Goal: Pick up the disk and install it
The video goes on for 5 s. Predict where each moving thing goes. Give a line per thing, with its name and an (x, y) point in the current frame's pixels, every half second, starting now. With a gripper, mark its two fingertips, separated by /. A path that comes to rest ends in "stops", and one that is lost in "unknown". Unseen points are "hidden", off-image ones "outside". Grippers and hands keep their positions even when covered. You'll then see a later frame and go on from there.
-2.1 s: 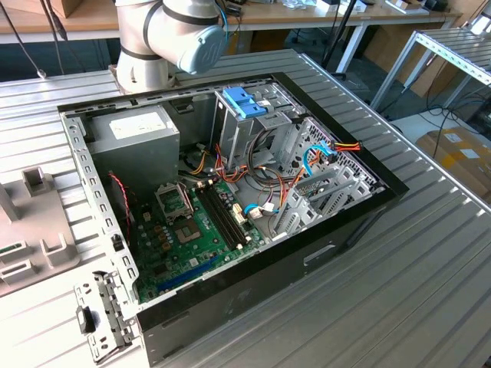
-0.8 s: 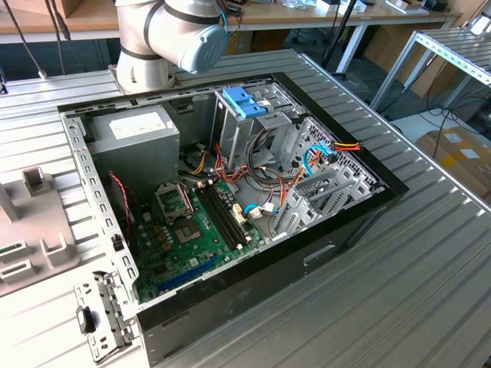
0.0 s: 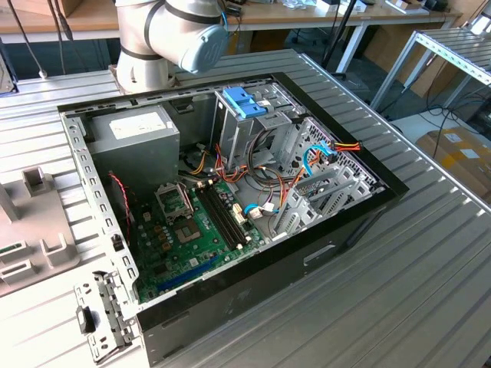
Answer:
hard disk in blue caddy: (0, 41) (0, 41) (0, 41) (0, 41) (0, 40) (0, 40) (3, 39) (10, 39) (18, 39) (26, 38) (34, 38)
gripper: outside outside outside outside outside outside outside outside outside outside outside/(3, 23)

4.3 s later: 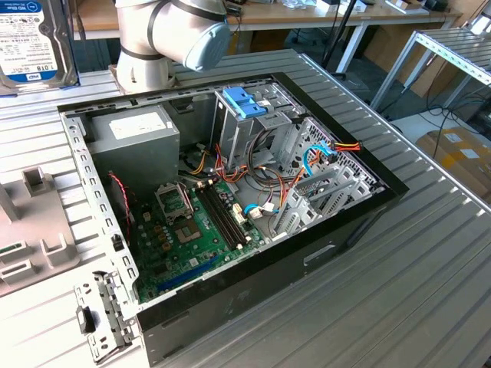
hard disk in blue caddy: (23, 38) (31, 38) (38, 38) (46, 37) (54, 37) (61, 37) (69, 36) (77, 36) (86, 35) (93, 35) (99, 35)
gripper: outside outside (5, 11)/(9, 23) (12, 10)/(16, 22) (23, 10)/(28, 22) (31, 10)/(36, 21) (40, 9)/(45, 21) (48, 9)/(54, 20) (59, 9)/(65, 20) (68, 8)/(74, 19) (74, 8)/(81, 19)

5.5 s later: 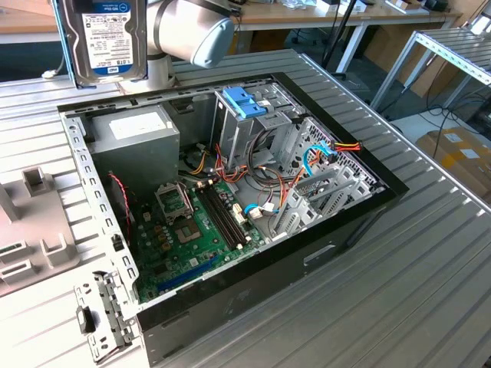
hard disk in blue caddy: (105, 35) (109, 36) (114, 38) (118, 40) (122, 42) (126, 43) (130, 44) (133, 45) (136, 47) (140, 48) (141, 48)
gripper: (80, 8)/(86, 19) (84, 10)/(91, 20) (89, 12)/(96, 23) (93, 13)/(100, 24) (97, 15)/(104, 26) (102, 17)/(109, 28) (106, 18)/(113, 29) (109, 19)/(117, 30) (113, 20)/(120, 31) (117, 21)/(124, 32) (120, 22)/(127, 33)

